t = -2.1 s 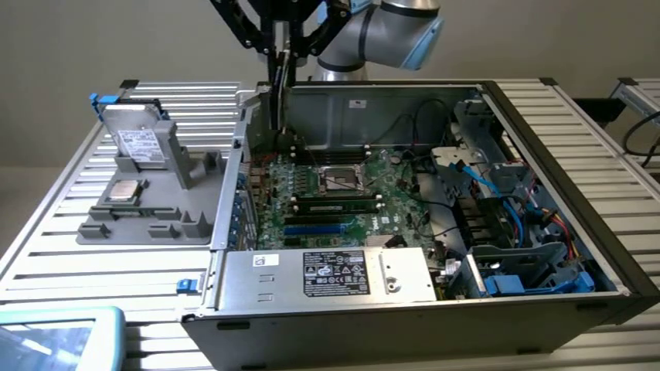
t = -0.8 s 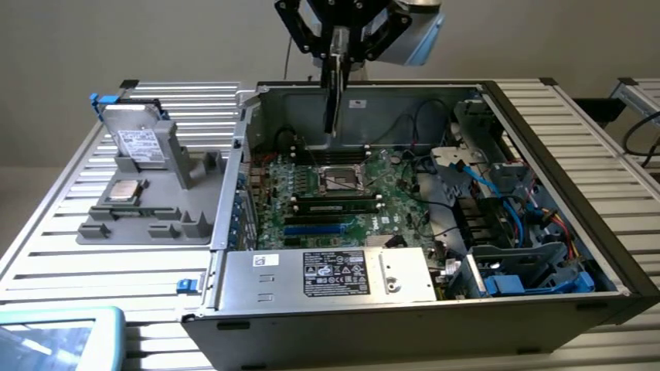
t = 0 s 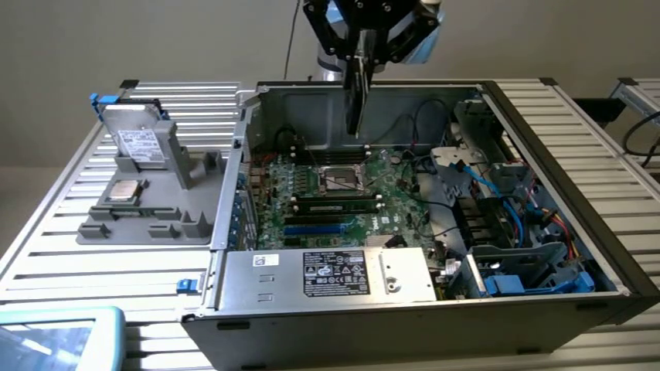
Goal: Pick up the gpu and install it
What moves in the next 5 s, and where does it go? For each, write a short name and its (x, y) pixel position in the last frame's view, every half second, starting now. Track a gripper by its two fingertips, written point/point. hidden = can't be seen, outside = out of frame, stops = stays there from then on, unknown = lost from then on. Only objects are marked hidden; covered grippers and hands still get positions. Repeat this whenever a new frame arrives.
graphics card: (356, 95) (371, 96) (382, 97) (384, 97) (387, 97) (388, 96) (387, 96) stops
gripper: (361, 85)/(347, 84) (376, 88)/(362, 86) (387, 88)/(373, 87) (387, 88)/(373, 87) (391, 88)/(377, 87) (393, 87)/(379, 86) (393, 87)/(379, 86) (392, 86)/(378, 85) stops

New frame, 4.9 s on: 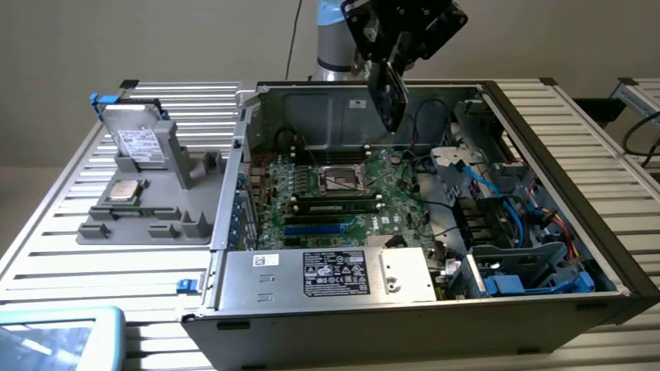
graphics card: (385, 92) (382, 91) (380, 90) (378, 90) (376, 89) (374, 87) (371, 87) stops
gripper: (390, 82)/(377, 83) (388, 82)/(375, 84) (387, 83)/(374, 85) (385, 83)/(373, 86) (384, 84)/(372, 87) (382, 84)/(372, 88) (381, 85)/(371, 90) (380, 86)/(371, 91) (379, 87)/(372, 92) (380, 88)/(374, 94) (382, 89)/(378, 96)

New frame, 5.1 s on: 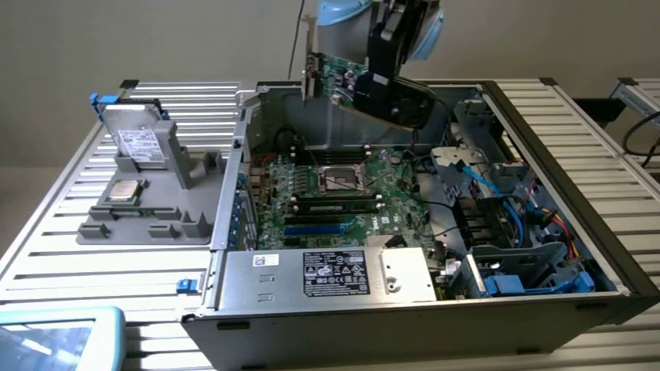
graphics card: (368, 90) (370, 91) (373, 94) (375, 97) (376, 99) (376, 99) (376, 100) (376, 103) (371, 105) (366, 108) (361, 110)
gripper: (383, 90)/(378, 96) (385, 91)/(381, 98) (387, 92)/(385, 99) (390, 93)/(390, 101) (392, 93)/(393, 101) (392, 93)/(393, 101) (392, 94)/(393, 102) (391, 97)/(393, 104) (390, 100)/(392, 107) (383, 102)/(385, 110) (375, 104)/(377, 112)

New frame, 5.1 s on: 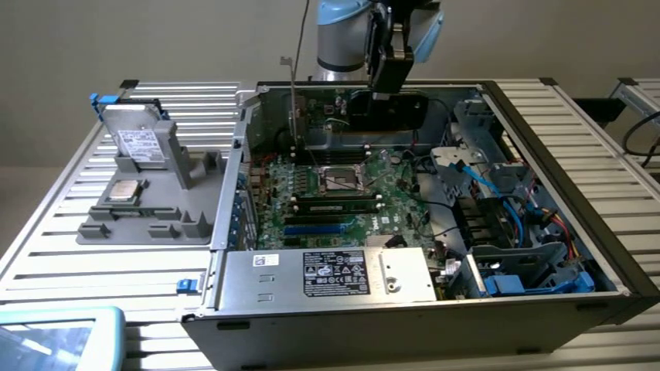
graphics card: (360, 110) (356, 114) (351, 119) (347, 123) (342, 127) (341, 128) (339, 130) (336, 134) (334, 138) (331, 142) (328, 147)
gripper: (373, 104)/(375, 112) (366, 107)/(368, 114) (362, 112)/(364, 120) (359, 118)/(361, 126) (357, 123)/(359, 131) (355, 123)/(357, 131) (354, 125)/(355, 133) (350, 130)/(351, 138) (347, 134)/(349, 142) (345, 138)/(346, 146) (343, 143)/(344, 151)

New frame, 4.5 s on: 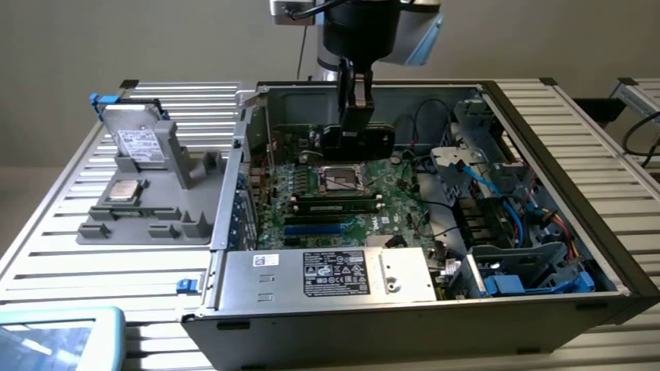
graphics card: (331, 142) (328, 147) (326, 153) (325, 160) (323, 168) (322, 176) (320, 184) (319, 191) (318, 197) stops
gripper: (345, 138)/(346, 146) (343, 143)/(344, 151) (340, 148)/(341, 156) (337, 155)/(338, 163) (336, 163)/(337, 172) (336, 171)/(336, 180) (335, 178)/(336, 187) (333, 186)/(334, 195) (332, 191)/(333, 200) stops

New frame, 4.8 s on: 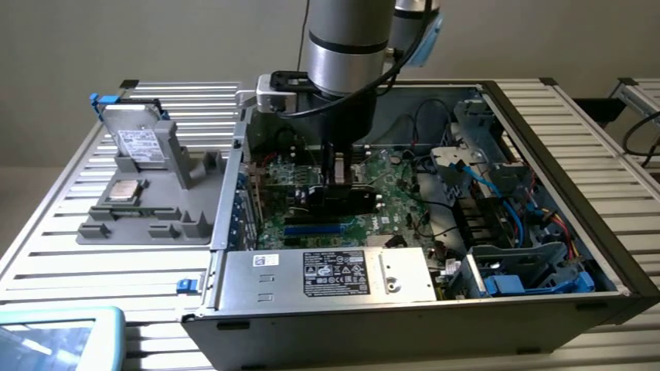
graphics card: (316, 200) (315, 201) (314, 202) (313, 203) (312, 205) (311, 206) (310, 206) (309, 207) stops
gripper: (330, 195)/(331, 204) (329, 195)/(330, 204) (328, 195)/(329, 204) (328, 197)/(328, 206) (327, 200)/(328, 209) (326, 202)/(326, 211) (324, 201)/(324, 210) (323, 203)/(323, 212) stops

